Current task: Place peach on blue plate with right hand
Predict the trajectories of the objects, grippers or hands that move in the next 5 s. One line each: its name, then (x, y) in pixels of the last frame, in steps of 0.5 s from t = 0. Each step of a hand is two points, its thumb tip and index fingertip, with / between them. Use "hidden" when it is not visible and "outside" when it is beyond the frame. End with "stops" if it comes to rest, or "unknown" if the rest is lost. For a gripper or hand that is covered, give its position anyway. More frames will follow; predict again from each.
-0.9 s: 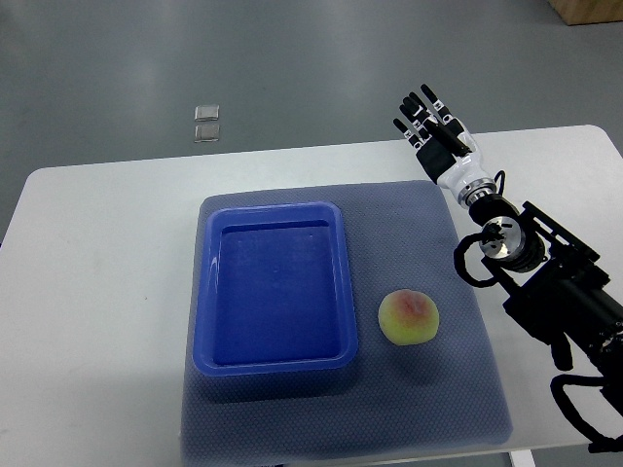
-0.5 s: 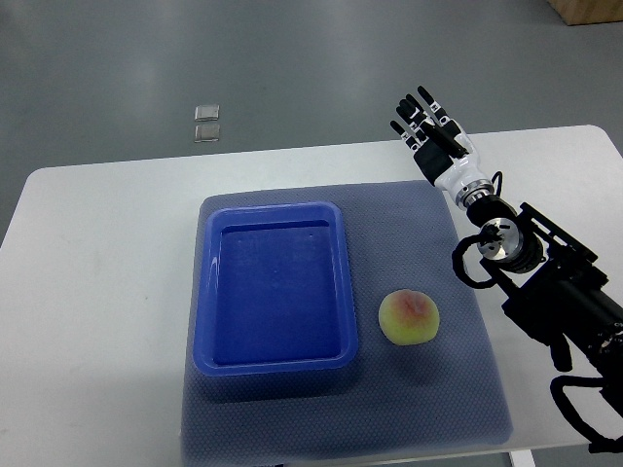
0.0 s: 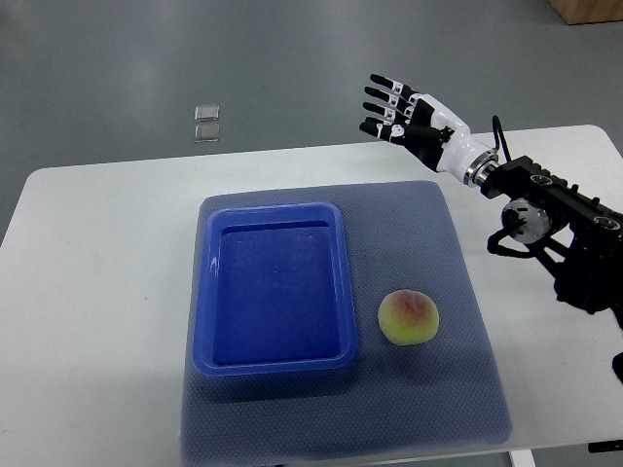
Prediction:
yellow-red peach: (409, 317) (409, 317) (409, 317) (409, 317) (409, 317) (409, 317) (407, 309) (397, 266) (413, 152) (294, 211) (303, 236)
right robot hand: (405, 131)/(373, 78) (431, 208)/(382, 169) (444, 266)/(387, 234) (437, 297)/(386, 259) (432, 318)/(387, 272) (437, 337)/(392, 291) (434, 332)/(396, 285) (423, 289)/(388, 242) (443, 179)/(404, 120) (320, 229)/(287, 185) (324, 253)/(296, 214)

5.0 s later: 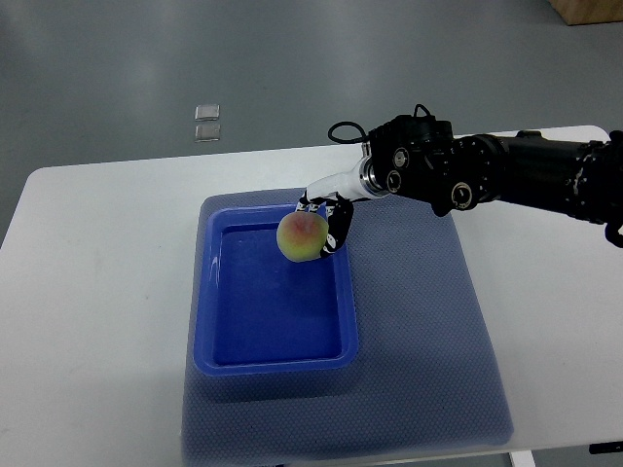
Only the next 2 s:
right robot hand: (324, 253)/(296, 214) (322, 261)/(294, 221) (312, 254)/(279, 219) (362, 153)/(342, 110) (414, 51)/(405, 1)

